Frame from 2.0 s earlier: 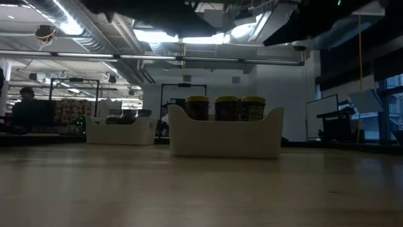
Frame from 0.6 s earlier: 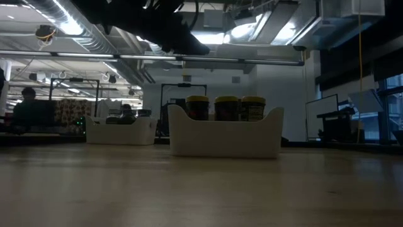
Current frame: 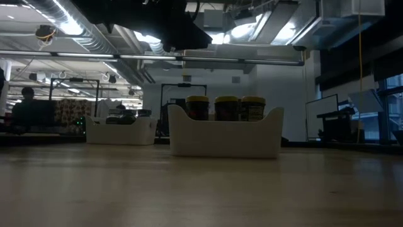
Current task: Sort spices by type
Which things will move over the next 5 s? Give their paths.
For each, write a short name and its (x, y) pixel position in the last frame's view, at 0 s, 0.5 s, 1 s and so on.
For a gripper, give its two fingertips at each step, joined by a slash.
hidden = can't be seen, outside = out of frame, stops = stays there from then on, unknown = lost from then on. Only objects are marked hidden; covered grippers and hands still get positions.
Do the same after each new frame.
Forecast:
glass spice jar with black lid: hidden hidden hidden hidden hidden hidden hidden hidden hidden (342, 109) (281, 111)
robot's right gripper: outside outside outside outside outside outside outside outside outside (349, 95)/(331, 98) (274, 87)/(268, 95)

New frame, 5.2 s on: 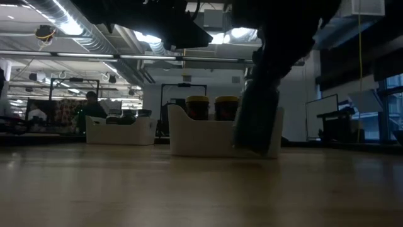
glass spice jar with black lid: (256, 112) (251, 113) (242, 120) (242, 120) (242, 120) (242, 120) (242, 120) (242, 120) (242, 120) (240, 102) (238, 72)
robot's left gripper: (209, 44)/(213, 41) (208, 44)/(213, 41) (208, 44)/(213, 41) (209, 41)/(214, 38) (220, 14)/(220, 5) outside (240, 7)/outside (248, 34)/(258, 5) (246, 88)/(259, 76) (246, 107)/(258, 100) (246, 117)/(252, 116)
robot's right gripper: (257, 96)/(254, 103) (247, 98)/(246, 105) (248, 96)/(246, 104) (345, 28)/(320, 47) (387, 87)/(370, 91) (357, 105)/(350, 104) (352, 102)/(346, 100) (354, 103)/(348, 102) (354, 103)/(347, 102) (354, 109)/(348, 107) (354, 109)/(348, 107)

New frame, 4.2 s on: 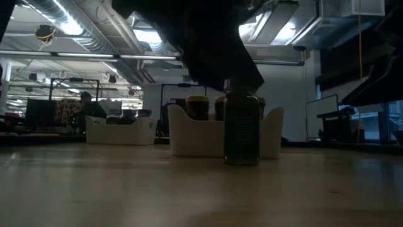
glass spice jar with black lid: (242, 120) (239, 90) (237, 60) (220, 44) (181, 50) (147, 60) (134, 87) (127, 109) (124, 115) (121, 121) (120, 125)
robot's left gripper: (246, 97)/(260, 87) (245, 118)/(254, 115) (246, 103)/(251, 99) (218, 27)/(223, 16) (164, 37)/(174, 38) (147, 58)/(158, 60) (131, 84)/(141, 87) (126, 103)/(137, 105) (121, 114)/(133, 116) (119, 118)/(131, 120) (118, 115)/(134, 118)

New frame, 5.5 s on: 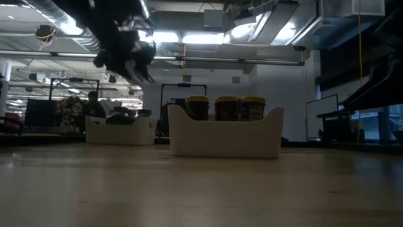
robot's left gripper: (133, 79)/(148, 79) (155, 49)/(167, 44) (196, 26)/(206, 14) (204, 34)/(214, 24) (205, 35)/(215, 25) (203, 37)/(214, 28) stops
robot's right gripper: (355, 110)/(348, 108) (352, 105)/(346, 104) (379, 77)/(355, 81) outside outside outside outside outside outside outside outside

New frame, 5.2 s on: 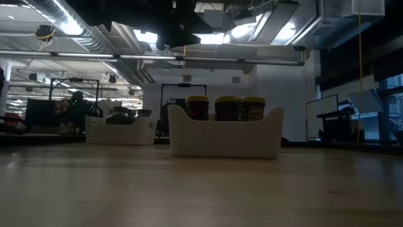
robot's left gripper: (202, 40)/(213, 31) (202, 40)/(213, 31) (202, 40)/(213, 32) (202, 40)/(213, 32) (202, 40)/(213, 31) (202, 41)/(213, 32) (202, 41)/(213, 33) (202, 41)/(213, 33) (202, 41)/(213, 33) (202, 42)/(213, 34) (202, 46)/(212, 40)

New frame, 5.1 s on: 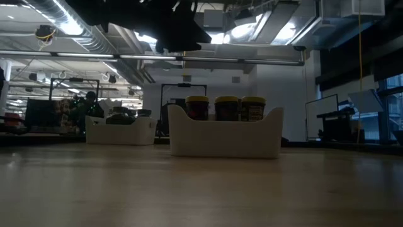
tall spice bottle with yellow lid: hidden (322, 62) (264, 32) (251, 29) (244, 27) (241, 27) (242, 31) (254, 50) (260, 73) (259, 97) (259, 117)
robot's left gripper: (202, 47)/(212, 41) (204, 51)/(213, 43) (211, 41)/(214, 35) (218, 41)/(218, 41) (219, 41)/(219, 41) (218, 43)/(219, 43) (218, 43)/(218, 43) (215, 48)/(215, 48) (206, 39)/(206, 39) stops
robot's right gripper: outside (346, 55)/(331, 66) (271, 31)/(269, 38) (255, 27)/(253, 34) (247, 26)/(246, 31) (237, 17)/(237, 24) (248, 23)/(246, 29) (257, 45)/(252, 50) (265, 71)/(259, 72) (265, 100)/(260, 99) (265, 112)/(260, 110)

